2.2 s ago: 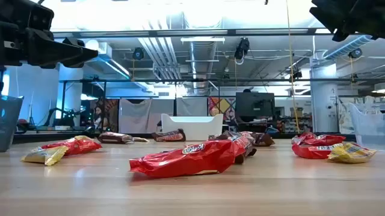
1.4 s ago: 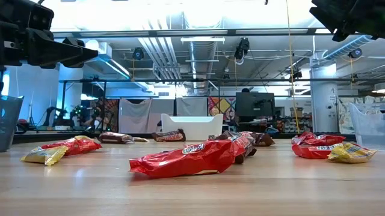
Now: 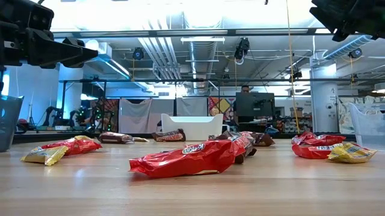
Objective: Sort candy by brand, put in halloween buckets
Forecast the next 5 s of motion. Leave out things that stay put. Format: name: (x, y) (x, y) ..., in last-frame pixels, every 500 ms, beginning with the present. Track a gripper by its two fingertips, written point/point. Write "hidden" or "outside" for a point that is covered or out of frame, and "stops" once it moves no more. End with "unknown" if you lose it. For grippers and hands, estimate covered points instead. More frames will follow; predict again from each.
robot's left gripper: (95, 54)/(82, 53) (94, 19)/(81, 6) outside (110, 29)/(103, 9) (111, 72)/(109, 69) (124, 112)/(119, 113) (123, 127)/(118, 128) (122, 126)/(117, 129) (125, 126)/(118, 128) (121, 131)/(113, 133) (114, 145)/(109, 146)
robot's right gripper: (308, 6)/(306, 13) (307, 7)/(302, 20) (289, 40)/(293, 48) (287, 42)/(292, 49) (287, 48)/(293, 54) (290, 55)/(296, 61) (290, 58)/(297, 64) stops

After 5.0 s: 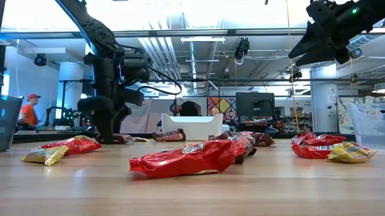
brown candy bar: (115, 139) (111, 119) (81, 75) hidden hidden hidden hidden hidden hidden hidden hidden
robot's left gripper: (114, 145)/(109, 146) (117, 129)/(117, 129) (52, 59)/(51, 58) outside outside (67, 18)/(45, 6) (91, 33)/(78, 28) (96, 27)/(90, 24) (98, 29)/(93, 27) stops
robot's right gripper: (290, 58)/(297, 64) (290, 58)/(297, 64) (291, 58)/(296, 64) (290, 58)/(296, 64) (289, 55)/(295, 64) (267, 51)/(273, 62) (275, 67)/(278, 71) (274, 75)/(270, 82) (316, 108)/(308, 109) (322, 136)/(309, 134) (321, 165)/(308, 160)

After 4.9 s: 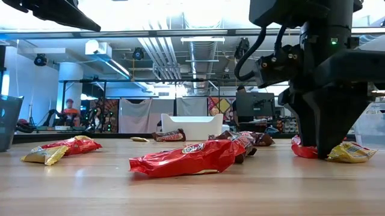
red KitKat bar: (326, 151) (322, 151) (311, 140) (324, 93) hidden (381, 142) stops
robot's left gripper: (99, 28)/(94, 26) (100, 29)/(96, 27) (101, 29)/(97, 28) (102, 28)/(97, 27) (102, 26)/(98, 24) (102, 26)/(98, 24) (102, 24)/(97, 21) (131, 15)/(126, 9) (177, 70)/(180, 69) (201, 124)/(210, 130) (198, 145)/(204, 150)
robot's right gripper: (322, 162)/(309, 158) (309, 162)/(303, 159) (294, 147)/(290, 146) (294, 87)/(293, 93) outside outside (323, 60)/(331, 69) (288, 66)/(291, 72) (280, 62)/(284, 67) (279, 64)/(284, 69) (279, 65)/(285, 71)

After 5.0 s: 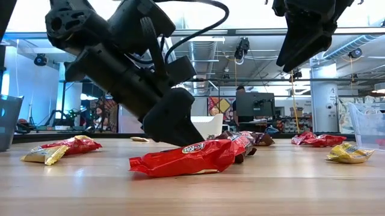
robot's left gripper: (198, 145)/(204, 150) (199, 147)/(200, 148) (185, 71)/(186, 72) (176, 80)/(176, 80) (185, 100)/(186, 100) (179, 99)/(180, 99) (142, 87)/(139, 86) (124, 93)/(121, 90) (131, 77)/(126, 73) (131, 53)/(125, 49) (130, 51)/(125, 47)
robot's right gripper: (279, 65)/(285, 71) (278, 64)/(284, 70) (276, 63)/(282, 69) (265, 60)/(273, 65) (260, 60)/(271, 65) (259, 59)/(270, 64) (258, 59)/(270, 64) (260, 61)/(271, 67) (298, 59)/(297, 77) (361, 122)/(335, 127) (366, 151)/(337, 149)

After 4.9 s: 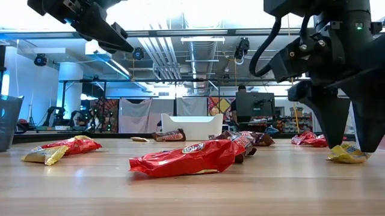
yellow candy packet: (350, 154) (345, 154) (323, 119) (225, 82) (193, 80) (208, 96) hidden hidden hidden hidden hidden
robot's left gripper: (130, 49)/(125, 45) (131, 58)/(126, 54) (127, 63)/(122, 59) (131, 59)/(125, 57) (142, 68)/(139, 68) (143, 69)/(141, 69) (139, 74)/(137, 73) (139, 82)/(138, 83) (138, 116)/(135, 120) (141, 131)/(138, 135) (138, 139)/(136, 141)
robot's right gripper: (368, 151)/(337, 149) (357, 159)/(342, 158) (322, 118)/(322, 118) (210, 79)/(210, 79) (202, 84)/(202, 84) (212, 97)/(212, 97) (214, 89)/(217, 90) (229, 51)/(231, 54) (229, 44)/(232, 48) (229, 44)/(232, 49) (232, 48)/(235, 52)

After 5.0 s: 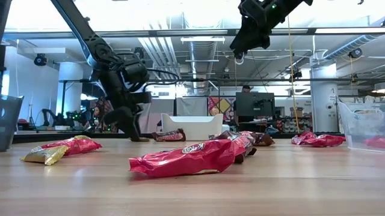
small gold candy: (140, 139) (133, 137) (167, 76) (182, 103) hidden hidden hidden hidden hidden hidden hidden
brown candy bar: (231, 137) (231, 137) (231, 137) (231, 137) (231, 137) (231, 137) (231, 137) (231, 137) (231, 137) (219, 115) (191, 65)
robot's left gripper: (138, 139)/(136, 141) (131, 138)/(131, 138) (166, 79)/(166, 79) (182, 104)/(182, 104) (180, 98)/(180, 98) (164, 61)/(163, 58) (141, 29)/(138, 24) (136, 28)/(133, 22) (136, 35)/(133, 29) (138, 34)/(132, 27) (148, 51)/(145, 43)
robot's right gripper: (232, 48)/(235, 52) (232, 48)/(235, 52) (233, 48)/(235, 52) (233, 46)/(235, 52) (234, 47)/(236, 52) (232, 66)/(232, 70) (232, 108)/(231, 108) (237, 145)/(234, 139) (232, 147)/(231, 145) (217, 117)/(216, 117) (184, 63)/(185, 62)

